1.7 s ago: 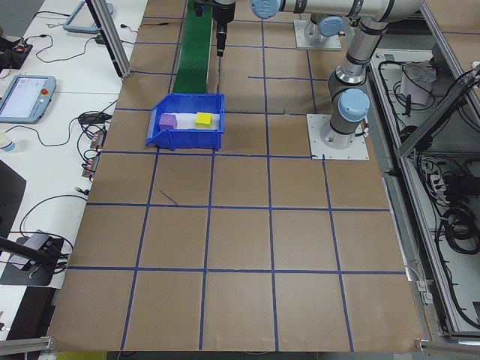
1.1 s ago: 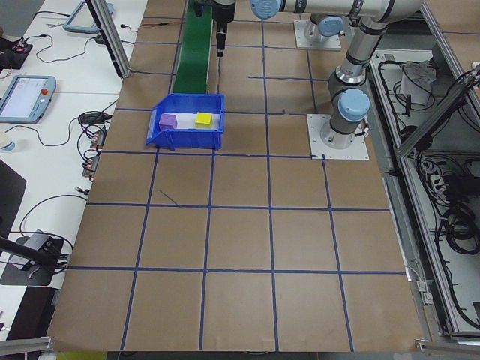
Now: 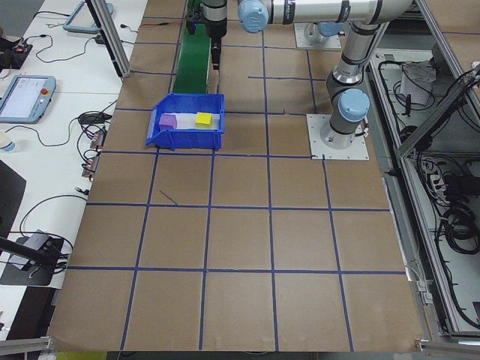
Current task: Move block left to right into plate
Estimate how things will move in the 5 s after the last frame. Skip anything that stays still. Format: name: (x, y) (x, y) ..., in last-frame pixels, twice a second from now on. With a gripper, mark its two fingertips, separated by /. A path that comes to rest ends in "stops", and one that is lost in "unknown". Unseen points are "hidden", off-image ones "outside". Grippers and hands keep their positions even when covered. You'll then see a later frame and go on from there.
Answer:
purple cube: (168, 122) (168, 122) (168, 122) (168, 122) (168, 122) (172, 117) (179, 107) (185, 98) (189, 91) (192, 84) (195, 77)
robot's left gripper: (216, 69)/(217, 54) (202, 99)/(203, 84) (185, 117)/(187, 102) (172, 124)/(175, 109) (166, 129)/(171, 114) (167, 125)/(169, 120) (170, 119)/(172, 113) (185, 102)/(187, 96) (187, 81)/(188, 75) (191, 79)/(194, 71) (191, 80)/(195, 67)

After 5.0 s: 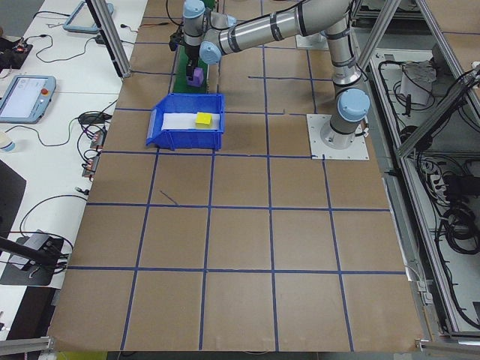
purple cube: (195, 76) hidden hidden hidden hidden (197, 53) (198, 49) hidden hidden hidden hidden
yellow cube: (203, 121) (203, 121) (203, 121) (203, 121) (203, 121) (203, 121) (202, 120) (200, 105) (196, 81) (195, 73) (195, 75)
robot's left gripper: (191, 80)/(195, 67) (191, 72)/(194, 58) (188, 80)/(190, 66) (199, 111)/(202, 95) (205, 120)/(208, 104) (203, 131)/(206, 116) (204, 131)/(205, 123) (199, 116)/(201, 108) (197, 87)/(198, 80) (194, 79)/(197, 72) (193, 87)/(198, 74)
robot's right gripper: outside outside outside outside outside outside outside outside (201, 2)/outside stops

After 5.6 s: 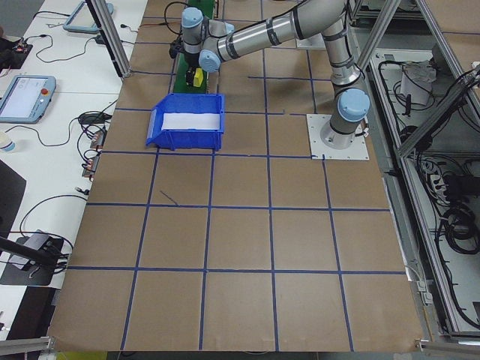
purple cube: hidden hidden (201, 22) (202, 18) (202, 15) (202, 11) (202, 8) hidden hidden hidden hidden
yellow cube: (194, 77) (195, 72) (195, 67) (196, 63) (196, 58) (197, 54) (197, 50) (198, 46) (198, 42) (199, 38) (199, 35)
robot's left gripper: (191, 85)/(196, 72) (201, 67)/(206, 53) (223, 45)/(228, 31) (236, 39)/(240, 24) (233, 43)/(237, 28) stops
robot's right gripper: (198, 3)/(202, 1) (199, 4)/(202, 2) (199, 4)/(202, 2) (199, 4)/(203, 2) (199, 4)/(203, 2) (199, 4)/(203, 2) (198, 5)/(202, 3) (198, 10)/(200, 8) (203, 8)/(203, 7) outside outside

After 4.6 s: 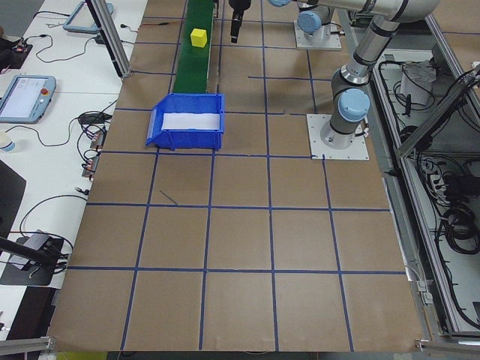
yellow cube: (199, 38) (199, 34) (199, 30) (200, 27) (200, 23) (201, 19) (201, 16) (202, 12) (202, 9) (202, 6) (203, 4)
robot's right gripper: outside outside outside outside outside outside outside (195, 2)/(202, 0) (196, 8)/(204, 5) (202, 13)/(204, 12) (204, 7)/(205, 7)

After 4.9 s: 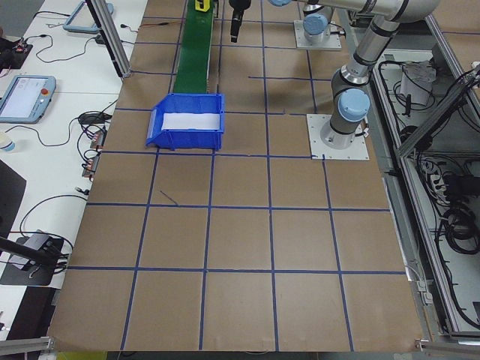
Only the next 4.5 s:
robot's left gripper: (234, 42)/(237, 27) (234, 42)/(237, 27) (234, 42)/(237, 27) (233, 42)/(236, 27) (232, 43)/(232, 27) (233, 44)/(231, 27) (233, 45)/(232, 29) (232, 48)/(230, 32) (232, 50)/(230, 34) (226, 52)/(224, 36)
robot's right gripper: (203, 9)/(204, 8) outside outside outside outside outside outside outside outside outside

